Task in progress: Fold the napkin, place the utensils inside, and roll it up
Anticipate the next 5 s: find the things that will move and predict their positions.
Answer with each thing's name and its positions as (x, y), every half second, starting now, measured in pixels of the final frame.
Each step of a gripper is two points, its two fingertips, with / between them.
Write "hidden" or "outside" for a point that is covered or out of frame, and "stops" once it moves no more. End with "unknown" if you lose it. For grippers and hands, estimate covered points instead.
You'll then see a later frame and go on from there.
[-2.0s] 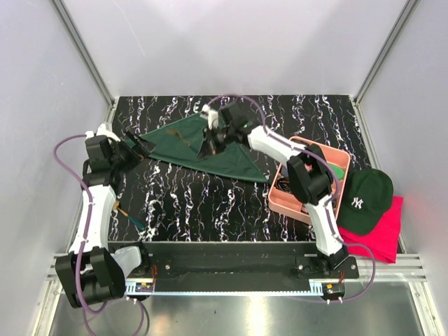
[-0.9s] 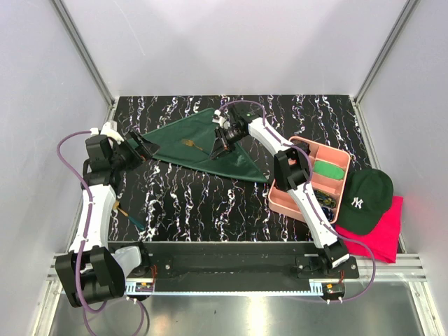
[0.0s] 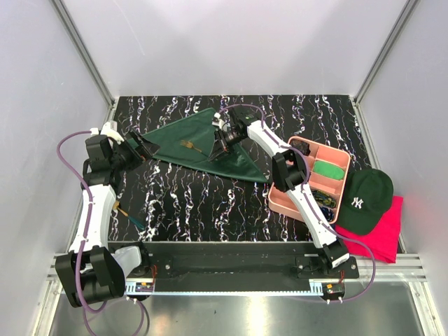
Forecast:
gold fork with green handle: (201, 152) (204, 150) (207, 147) stops
right gripper: (208, 159)/(210, 161) (208, 156)/(213, 160) (209, 151)/(217, 155) (212, 151)/(223, 152) (215, 149)/(225, 151) (217, 151)/(226, 151) (212, 153)/(219, 151) (213, 153)/(219, 150) stops

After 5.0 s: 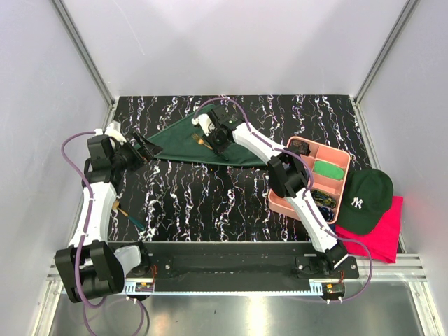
left gripper: (163, 148)/(156, 146) (164, 149)/(157, 146) (164, 149)/(157, 146) (164, 149)/(157, 146) (164, 150)/(157, 147) (165, 150)/(158, 147) (165, 150)/(158, 147) (165, 150)/(158, 147) (141, 161)/(134, 152) (128, 183)/(132, 175) (123, 206)/(132, 196)
right gripper: (216, 154)/(221, 152) (216, 153)/(221, 150) (217, 151)/(221, 148) (217, 150)/(221, 147) (218, 149)/(221, 146) (218, 147)/(221, 143) (218, 146)/(221, 142) (218, 146)/(222, 140) (213, 131)/(222, 134) (222, 137)/(233, 147) (225, 140)/(236, 151)

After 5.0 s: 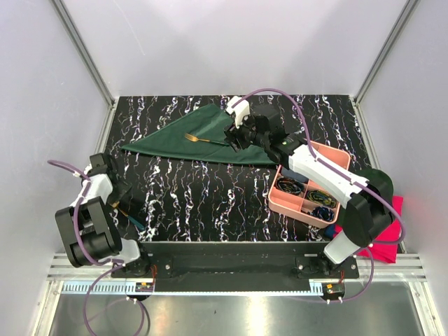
gold spoon with green handle: (127, 215) (131, 208) (135, 201) (154, 182) (173, 162) (173, 160) (173, 158) (174, 159) (176, 159) (198, 142) (211, 141)
left gripper: (122, 206)/(132, 196) (124, 203)/(131, 196) (127, 200)/(130, 195) (147, 177)/(149, 173) (167, 154)/(168, 150) (169, 150)/(169, 147) (169, 148)/(170, 145) (171, 148)/(172, 145) (173, 149)/(174, 145) (171, 147)/(174, 142) (165, 146)/(162, 143)
right gripper: (225, 140)/(236, 151) (225, 141)/(235, 152) (224, 141)/(235, 153) (203, 158)/(211, 159) (182, 175)/(188, 166) (181, 173)/(187, 165) (184, 168)/(190, 161) (176, 174)/(181, 164) (176, 172)/(180, 167) (198, 154)/(203, 154) (215, 149)/(220, 149)

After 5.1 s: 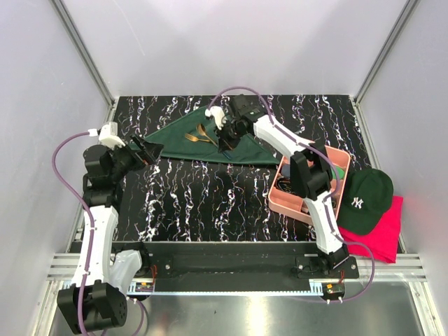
gold spoon with green handle: (214, 142) (211, 144) (208, 149) (207, 148) (206, 147) stops
left gripper: (164, 146)/(158, 144) (162, 146)/(155, 144) (162, 144)/(155, 143) (161, 144)/(155, 142) (161, 144)/(155, 142) (161, 144)/(154, 142) (160, 144)/(154, 142) (156, 146)/(150, 143) (143, 155)/(138, 148) (129, 157)/(130, 149) (125, 149)/(127, 141)
right gripper: (218, 150)/(223, 149) (218, 150)/(222, 148) (216, 152)/(220, 149) (215, 151)/(219, 148) (215, 150)/(218, 146) (215, 149)/(218, 145) (215, 148)/(218, 144) (213, 145)/(218, 142) (206, 136)/(215, 140) (221, 155)/(231, 163) (228, 158)/(239, 167)

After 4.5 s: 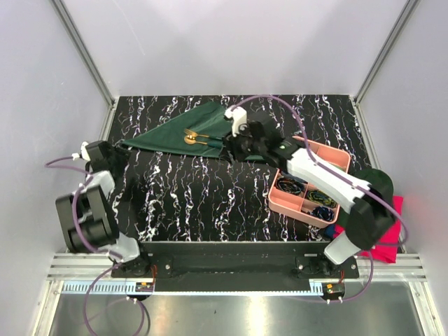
left gripper: (129, 158)/(130, 150) (125, 149)/(127, 141) (125, 146)/(127, 140) (125, 145)/(127, 141) (125, 146)/(126, 143) (118, 148)/(118, 145) (146, 134)/(147, 132) (185, 123)/(187, 120) (202, 132)/(203, 130) (214, 142)/(215, 139) (220, 147)/(221, 144)
right gripper: (221, 155)/(230, 162) (228, 158)/(238, 166) (230, 158)/(240, 167) (230, 158)/(240, 167) (230, 160)/(239, 169) (230, 167)/(241, 175) (231, 174)/(242, 183) (232, 179)/(243, 188) stops

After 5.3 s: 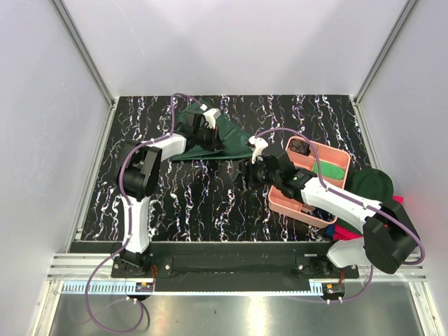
left gripper: (223, 150)/(224, 147) (224, 152)/(226, 149) (225, 153)/(227, 151) (230, 153)/(234, 147) (200, 133)/(204, 122) (189, 139)/(194, 129) (185, 152)/(191, 144) stops
right gripper: (233, 183)/(244, 191) (233, 184)/(243, 192) (233, 185)/(243, 192) (234, 181)/(244, 189) (246, 151)/(254, 157) (257, 143)/(265, 152) (266, 144)/(275, 157) (265, 149)/(273, 161) (264, 152)/(272, 163) stops

